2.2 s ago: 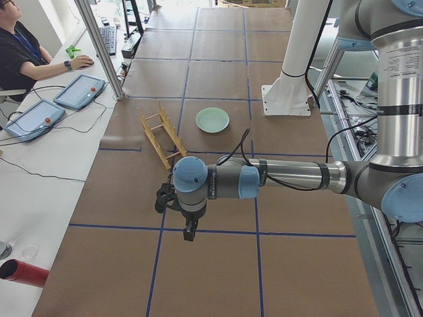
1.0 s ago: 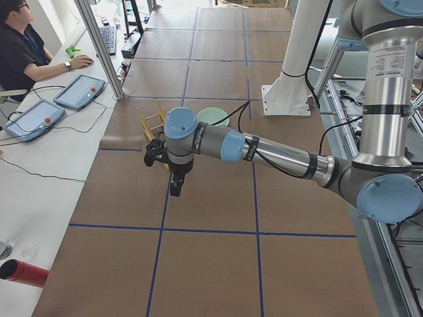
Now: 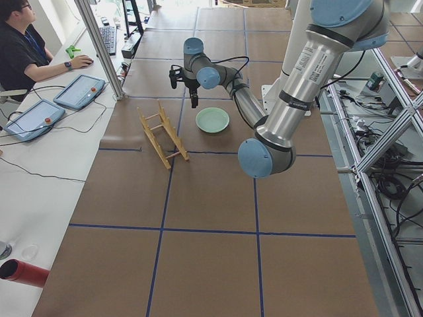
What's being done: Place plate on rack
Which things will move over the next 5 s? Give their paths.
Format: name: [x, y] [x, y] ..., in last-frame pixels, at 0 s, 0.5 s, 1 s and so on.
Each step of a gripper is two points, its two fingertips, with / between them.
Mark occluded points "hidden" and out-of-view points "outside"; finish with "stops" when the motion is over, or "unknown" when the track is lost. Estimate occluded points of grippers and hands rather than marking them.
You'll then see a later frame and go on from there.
light green plate: [212, 120] [212, 120] [212, 120] [212, 121] [213, 121] [212, 119] [210, 117] [203, 105] [184, 73] [159, 64] [147, 79]
robot's left gripper: [193, 108]/[191, 95] [202, 109]/[198, 100] [208, 113]/[205, 106] [210, 113]/[209, 110] [210, 113]/[209, 111] [210, 113]/[209, 112] [210, 113]/[210, 113] [201, 94]/[201, 94] [182, 57]/[182, 56] [161, 42]/[161, 41] [149, 59]/[149, 58]

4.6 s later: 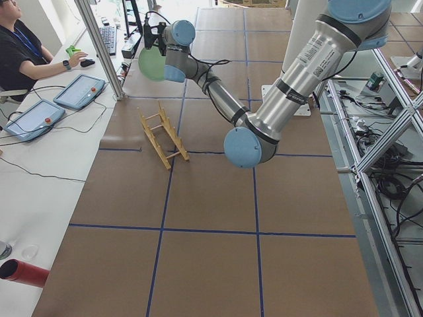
light green plate: [155, 63] [146, 82] [140, 95] [139, 100] [139, 99] [144, 102] [147, 105] [149, 108] stops
robot's left gripper: [159, 43]/[159, 42] [148, 61]/[148, 61] [143, 77]/[143, 77] [141, 83]/[141, 82] [141, 80]/[141, 80] [145, 83]/[145, 82] [148, 89]/[148, 88] [149, 92]/[149, 89] [153, 104]/[150, 87] [164, 128]/[164, 111] [162, 165]/[170, 149]

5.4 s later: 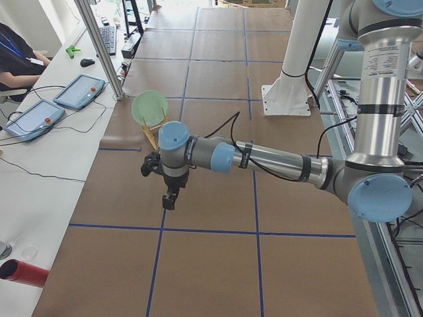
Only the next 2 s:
robot's left gripper: [173, 210]/[183, 190] [189, 232]/[197, 209] stops

